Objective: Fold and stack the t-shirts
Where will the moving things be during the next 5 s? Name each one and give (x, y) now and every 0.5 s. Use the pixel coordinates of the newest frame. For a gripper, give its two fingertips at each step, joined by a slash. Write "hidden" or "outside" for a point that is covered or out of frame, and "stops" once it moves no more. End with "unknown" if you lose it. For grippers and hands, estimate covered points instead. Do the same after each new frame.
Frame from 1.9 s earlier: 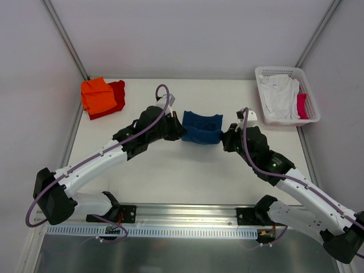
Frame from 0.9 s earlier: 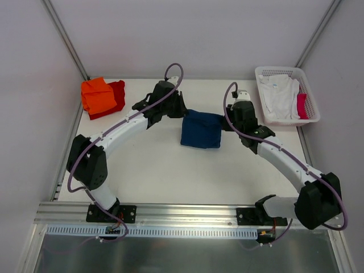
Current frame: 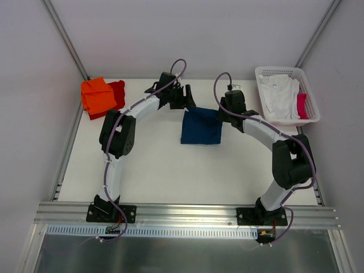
robot's left gripper: (184, 107)/(195, 106) (173, 114)/(188, 111) (152, 124)/(168, 120) (146, 124)/(162, 119) (146, 125)/(161, 120) (145, 126)/(161, 121) (145, 127)/(161, 122) (149, 129)/(164, 123) (162, 131)/(173, 125) (184, 130)/(194, 125) (190, 134)/(193, 133)
robot's right gripper: (218, 115)/(222, 115) (220, 108)/(228, 110) (200, 110)/(200, 110) (199, 120)/(199, 120) (196, 105)/(196, 105) (176, 134)/(176, 134) (176, 132)/(176, 132) (186, 107)/(186, 109) (202, 111)/(207, 111) (207, 114)/(213, 114) (211, 114)/(217, 114)

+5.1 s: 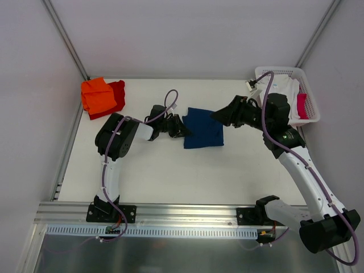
blue t-shirt: (203, 129) (197, 120) (185, 111) (153, 95) (134, 91) (122, 86) (110, 80) (109, 85) (107, 89) (99, 92) (97, 94)
orange t-shirt: (98, 96) (98, 96) (98, 96) (98, 96) (98, 96) (98, 96) (98, 96) (98, 96) (97, 96) (92, 99) (90, 100)
dark red t-shirt: (106, 100) (106, 100) (106, 100) (106, 100) (106, 100) (106, 100) (106, 100) (106, 100) (106, 100) (102, 103) (100, 104)
robot's left gripper: (191, 134)/(192, 134) (191, 131)/(191, 131) (177, 104)/(177, 104) (153, 83)/(153, 82) (134, 76)/(134, 76) (119, 65)/(120, 65) (106, 65)/(107, 64) (105, 78)/(106, 78) (97, 92)/(97, 91) (83, 94)/(84, 94) (70, 101)/(86, 95)
robot's right gripper: (211, 115)/(217, 114) (212, 117)/(218, 117) (215, 118)/(221, 118) (217, 121)/(223, 121) (218, 124)/(224, 124) (217, 128)/(222, 128) (216, 131)/(221, 131) (217, 133)/(221, 132) stops

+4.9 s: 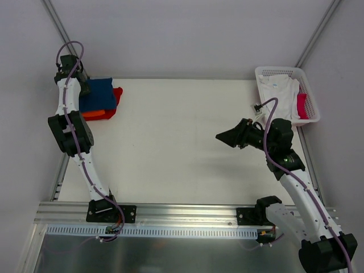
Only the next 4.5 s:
robot's left gripper: (73, 100)/(84, 95) (70, 104)/(87, 97) (68, 81)/(87, 71) (118, 77)/(118, 76) (119, 93)/(119, 92) (104, 86)/(105, 86) (103, 95)/(103, 94) (97, 97)/(97, 97) (97, 95)/(97, 95) (107, 90)/(107, 90)

